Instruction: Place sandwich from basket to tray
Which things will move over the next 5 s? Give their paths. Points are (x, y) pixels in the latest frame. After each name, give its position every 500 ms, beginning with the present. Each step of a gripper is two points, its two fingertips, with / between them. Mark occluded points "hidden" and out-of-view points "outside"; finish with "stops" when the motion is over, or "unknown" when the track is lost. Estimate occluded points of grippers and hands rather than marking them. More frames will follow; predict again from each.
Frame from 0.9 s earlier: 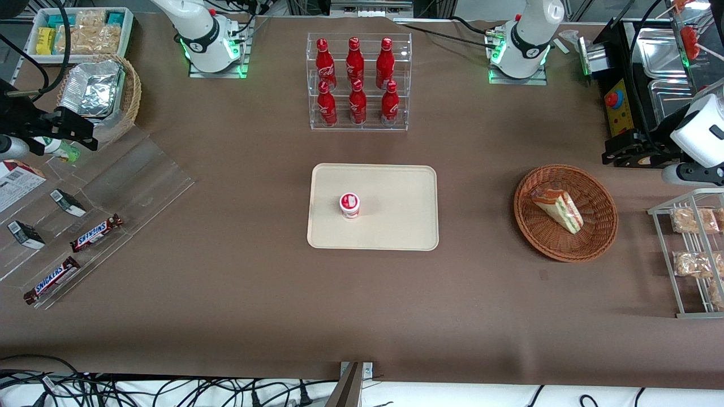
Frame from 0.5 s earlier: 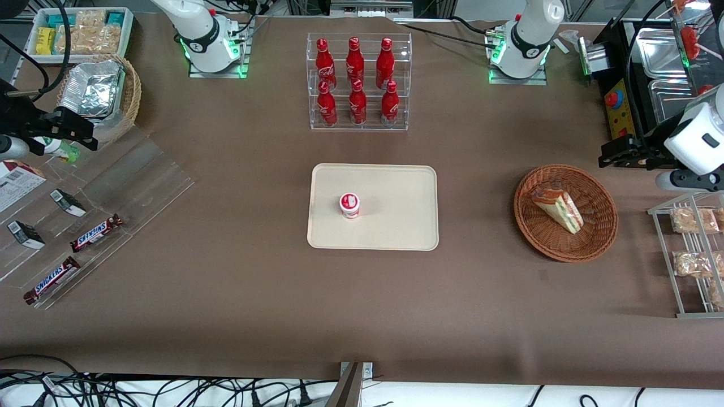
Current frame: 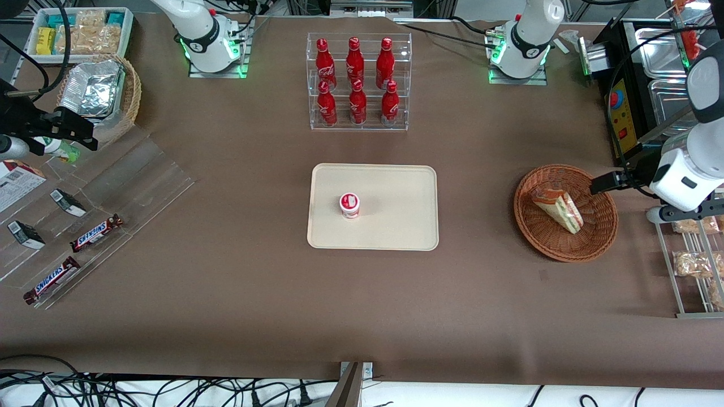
wrapped triangular sandwich: (559, 210) (559, 210) (559, 210) (559, 210) (559, 210) (559, 210) (561, 211) (568, 211) (561, 207) (507, 200) (447, 203)
gripper: (593, 190)/(632, 185) (579, 202)/(610, 187) (564, 207)/(587, 188) (554, 213)/(575, 194) (547, 214)/(570, 196) (549, 210)/(560, 202) (562, 207)/(570, 201) (570, 206)/(577, 203) (561, 195)/(568, 195) (505, 183)/(512, 185) (442, 191)/(449, 192)

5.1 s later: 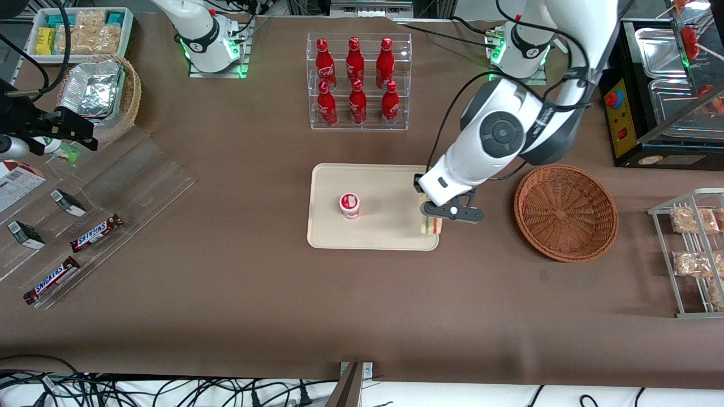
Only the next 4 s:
wrapped triangular sandwich: (430, 206) (417, 205) (405, 203) stops
gripper: (428, 194)/(435, 195) (408, 196)/(414, 197) (403, 192)/(408, 193) (403, 192)/(409, 193) (396, 191)/(414, 193) (398, 199)/(431, 200) (446, 219)/(483, 213) (488, 225)/(525, 214) (514, 220)/(551, 209)

